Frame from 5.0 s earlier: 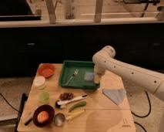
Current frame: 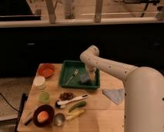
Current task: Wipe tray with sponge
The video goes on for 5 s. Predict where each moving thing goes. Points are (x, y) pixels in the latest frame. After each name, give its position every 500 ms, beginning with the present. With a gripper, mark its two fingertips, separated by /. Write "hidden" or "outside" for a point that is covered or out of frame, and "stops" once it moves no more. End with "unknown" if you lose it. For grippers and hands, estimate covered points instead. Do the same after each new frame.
blue-gray sponge: (85, 78) (85, 78) (85, 79) (85, 79) (85, 79) (85, 79) (84, 79) (84, 79) (86, 78) (87, 76) (81, 77)
robot's right gripper: (91, 76)/(91, 75) (91, 76)/(90, 75) (90, 76)/(90, 75) (90, 76)/(90, 75) (90, 76)/(89, 75) (89, 76)/(89, 75) (89, 76)/(88, 75) (88, 76)/(88, 75) (90, 76)/(89, 75) (91, 73)/(90, 72) (85, 73)/(84, 72)

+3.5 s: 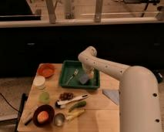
blue-gray sponge: (84, 79) (86, 78) (87, 76) (81, 77) (83, 81) (84, 78) (85, 76) (82, 80) (86, 81) (88, 78) (82, 77)
robot's right gripper: (88, 76)/(88, 75) (90, 76)/(89, 75) (91, 73)/(90, 72) (85, 73)/(84, 72) (87, 77)/(86, 76) (91, 75)/(91, 74) (87, 72)/(86, 71) (82, 77)/(81, 76) (89, 78)/(88, 78) (91, 74)/(90, 73) (85, 73)/(84, 73)

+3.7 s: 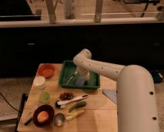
blue-gray sponge: (80, 81) (87, 80) (85, 77) (83, 77) (85, 77) (88, 77) (84, 77) stops
robot's right gripper: (84, 78)/(83, 77) (92, 77)/(91, 76) (89, 73)/(88, 72) (84, 75)/(83, 75) (89, 78)/(88, 77) (91, 73)/(90, 72) (86, 73)/(85, 73) stops

